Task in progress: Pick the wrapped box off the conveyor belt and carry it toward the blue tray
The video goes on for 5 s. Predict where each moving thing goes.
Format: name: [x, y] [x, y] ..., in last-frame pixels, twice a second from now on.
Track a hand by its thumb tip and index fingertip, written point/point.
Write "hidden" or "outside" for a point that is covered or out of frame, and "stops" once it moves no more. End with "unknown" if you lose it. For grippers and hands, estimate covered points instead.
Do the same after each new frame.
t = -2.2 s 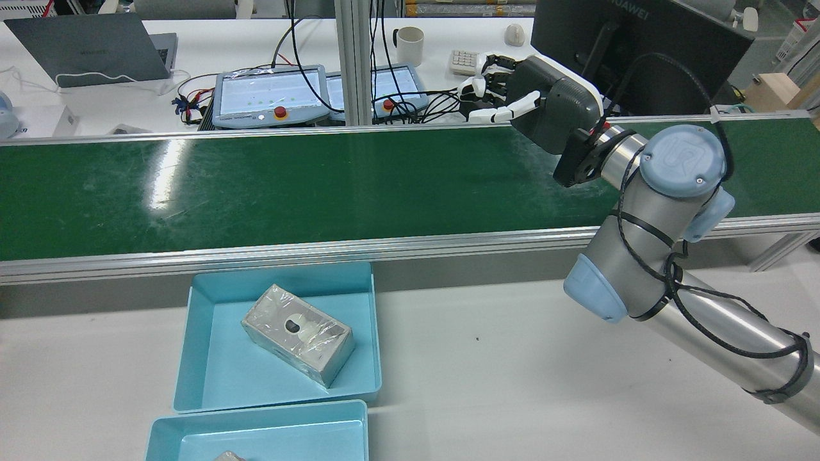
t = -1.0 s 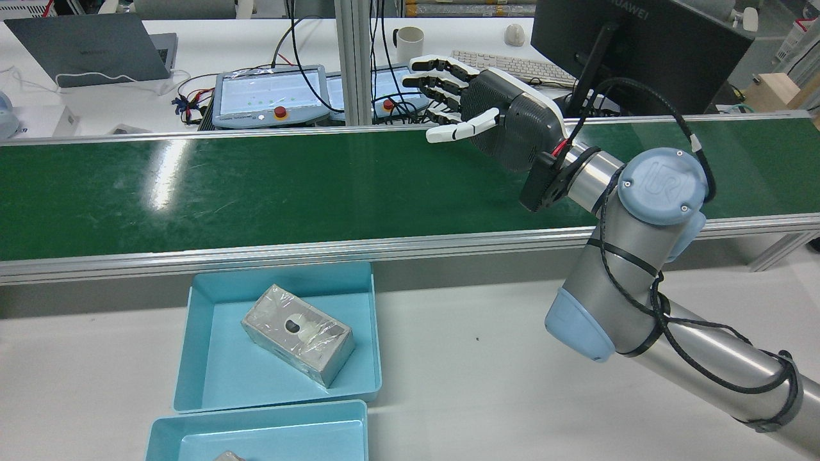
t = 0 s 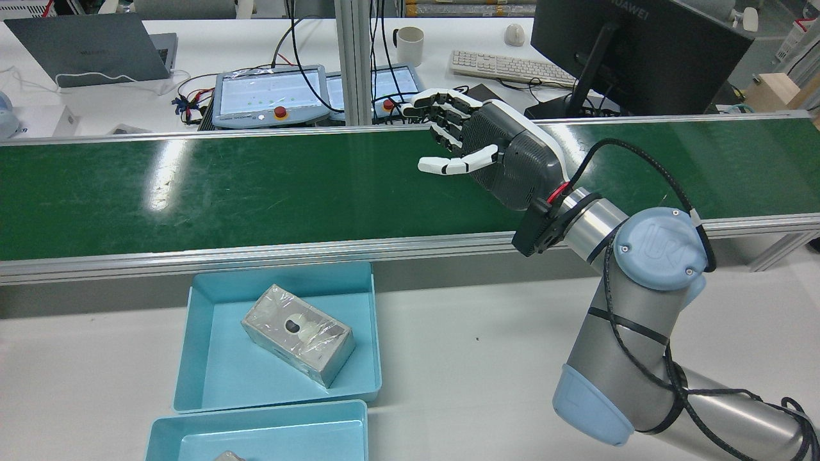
white plastic-wrapped box: hidden hidden hidden hidden hidden hidden [0, 193] [0, 192] [1, 192] [16, 191] [27, 189]
five-fingered robot hand: [419, 164]/[401, 111] [398, 155]/[379, 104] [395, 152]/[372, 98] [416, 145]/[397, 89] [415, 139]/[396, 84] [415, 134]/[395, 79] stops

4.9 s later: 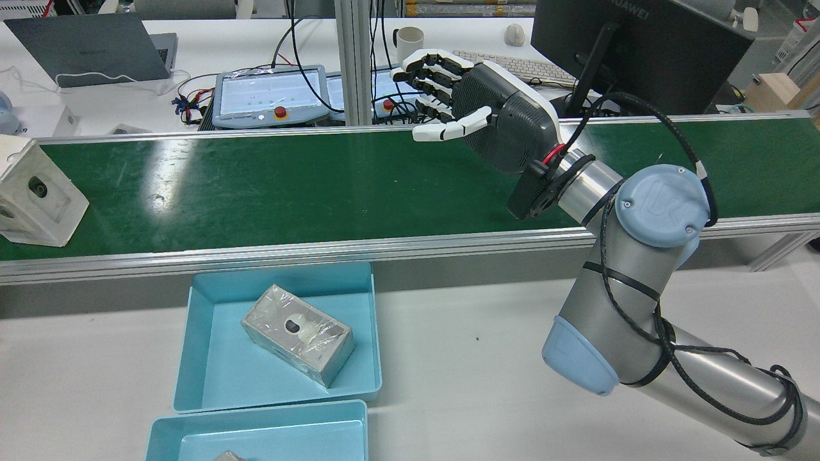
white plastic-wrapped box: [24, 190] [47, 188] [69, 187] [89, 185] [116, 184] [144, 182] [167, 182] [183, 180] [200, 179] [221, 179] [244, 178]
five-fingered robot hand: [414, 133]/[392, 77] [424, 122]/[403, 66] [431, 113]/[410, 58] [422, 133]/[400, 73] [408, 178]/[383, 108] [410, 167]/[382, 110] [403, 163]/[382, 108] [401, 164]/[379, 109] [403, 166]/[381, 112] [405, 169]/[383, 114] [405, 173]/[382, 117]

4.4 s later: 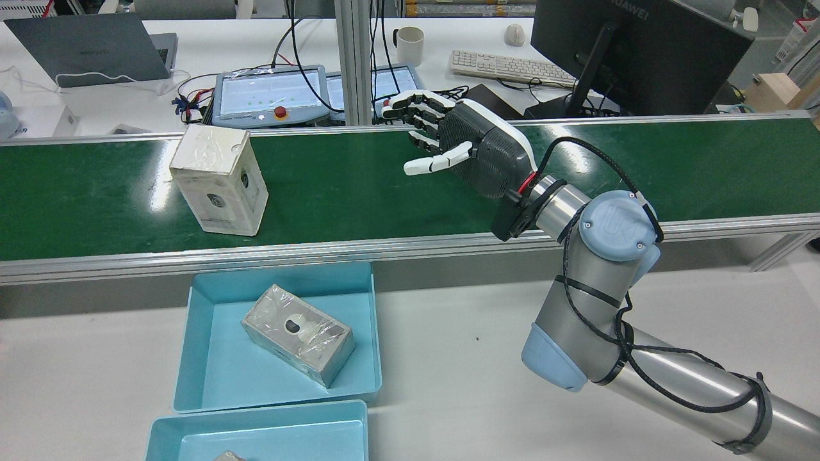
white plastic-wrapped box: [219, 179] [242, 178] [265, 177] [293, 176] [310, 175] [330, 174] [351, 172] [373, 171] [389, 171] [397, 171] [402, 176]
five-fingered robot hand: [405, 169]/[383, 114] [405, 173]/[382, 117] [405, 177]/[380, 119] [401, 184]/[378, 128] [399, 187]/[378, 131] [397, 187]/[376, 131] [392, 189]/[375, 132] [386, 191]/[374, 133] [387, 191]/[378, 129] [395, 190]/[387, 120] [400, 192]/[394, 117]

